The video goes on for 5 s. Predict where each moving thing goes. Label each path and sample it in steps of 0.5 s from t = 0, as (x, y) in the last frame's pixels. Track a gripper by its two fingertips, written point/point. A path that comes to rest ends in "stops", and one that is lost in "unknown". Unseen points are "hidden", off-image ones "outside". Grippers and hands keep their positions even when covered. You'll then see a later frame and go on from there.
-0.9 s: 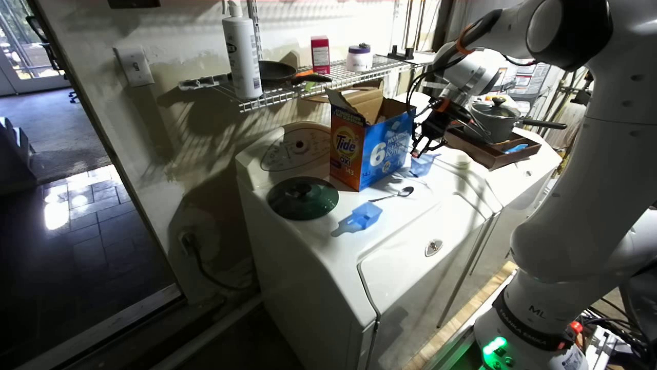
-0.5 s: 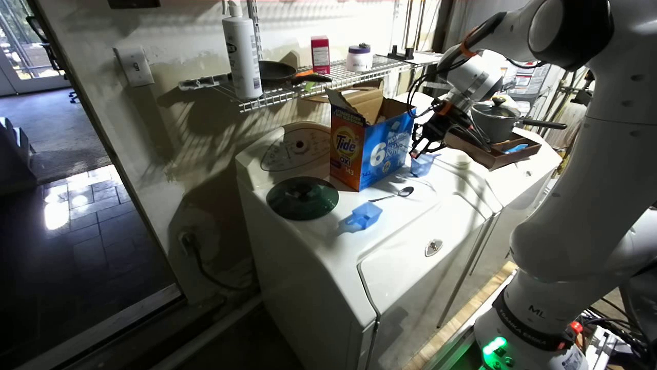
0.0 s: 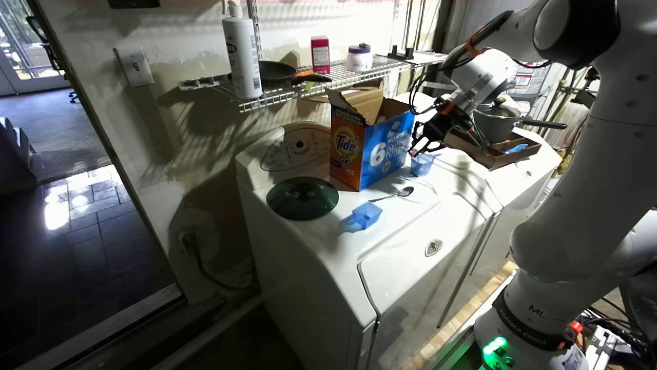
small red-handled spoon: (415, 154) (416, 154) (417, 153) (418, 156) (419, 161) (419, 169) (417, 177) (414, 186) (412, 192) (411, 197) (409, 201)
gripper: (414, 158)/(409, 154) (417, 158)/(412, 153) (417, 157)/(412, 153) (420, 159)/(414, 155) (422, 163)/(416, 160) (424, 169)/(417, 167) (423, 177)/(416, 175) (419, 188)/(413, 186) (417, 196)/(411, 194) (415, 201)/(408, 199) (413, 204)/(407, 202)

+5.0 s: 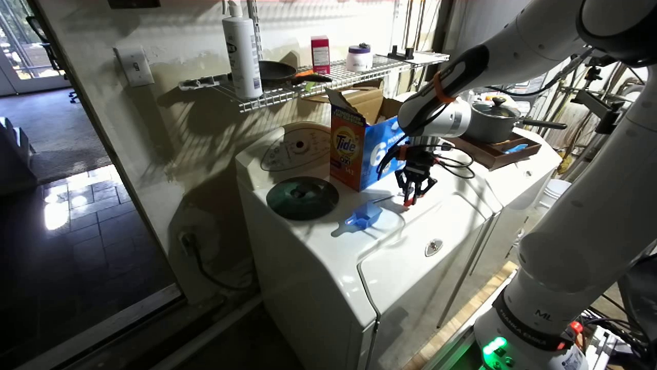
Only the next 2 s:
gripper: (413, 204)/(407, 202) (411, 207)/(405, 205) (412, 208)/(403, 205) (417, 205)/(396, 197) (422, 181)/(397, 173)

